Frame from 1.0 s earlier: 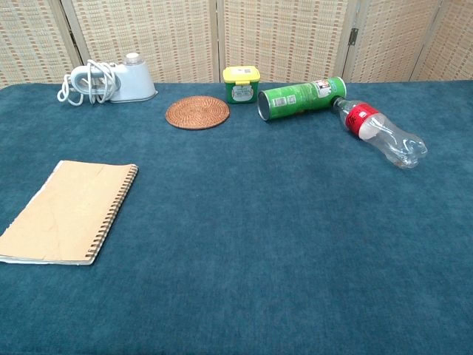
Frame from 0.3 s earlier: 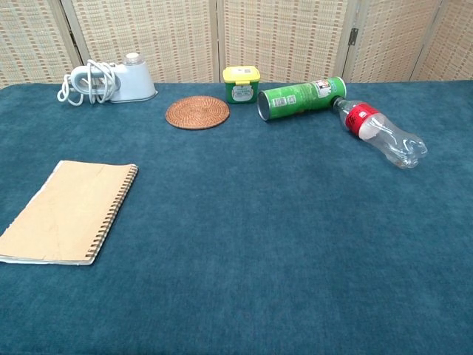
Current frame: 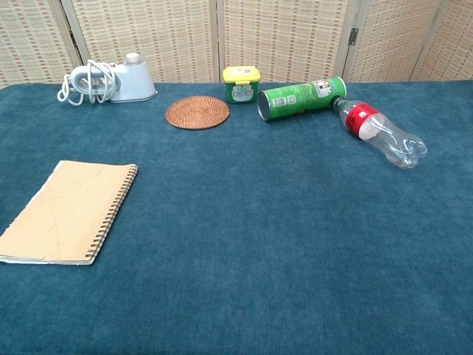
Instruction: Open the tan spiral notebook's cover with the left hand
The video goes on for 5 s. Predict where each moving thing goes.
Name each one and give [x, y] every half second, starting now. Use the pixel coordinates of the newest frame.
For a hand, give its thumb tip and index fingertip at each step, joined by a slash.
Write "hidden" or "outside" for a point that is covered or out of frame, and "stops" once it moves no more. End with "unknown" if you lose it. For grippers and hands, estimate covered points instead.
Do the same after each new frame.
tan spiral notebook: [69, 212] [69, 212] [69, 212] [69, 212] [72, 211] [85, 210] [98, 206] [112, 199] [123, 190] [126, 189] [98, 198]
left robot hand: outside [1, 191]/[41, 135] [15, 203]/[64, 152] [0, 211]/[48, 160] [7, 220]/[52, 172] [32, 224]/[74, 180] [46, 221]/[84, 179] [61, 209]/[91, 167] [71, 199]/[104, 164] [89, 172]/[110, 173] [82, 150]/[90, 176]

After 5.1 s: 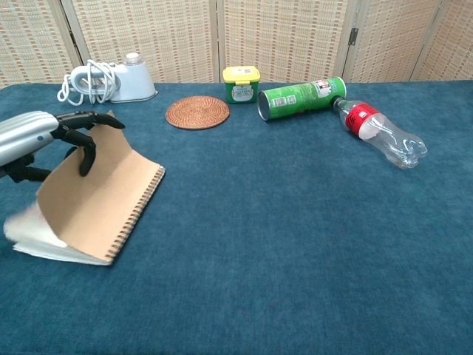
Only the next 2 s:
tan spiral notebook: [89, 200] [86, 206] [103, 209] [129, 223] [129, 223]
left robot hand: [77, 147]/[83, 175] [86, 154]/[92, 181] [171, 161]/[174, 186] [205, 186]/[200, 134] [64, 128]/[46, 94]

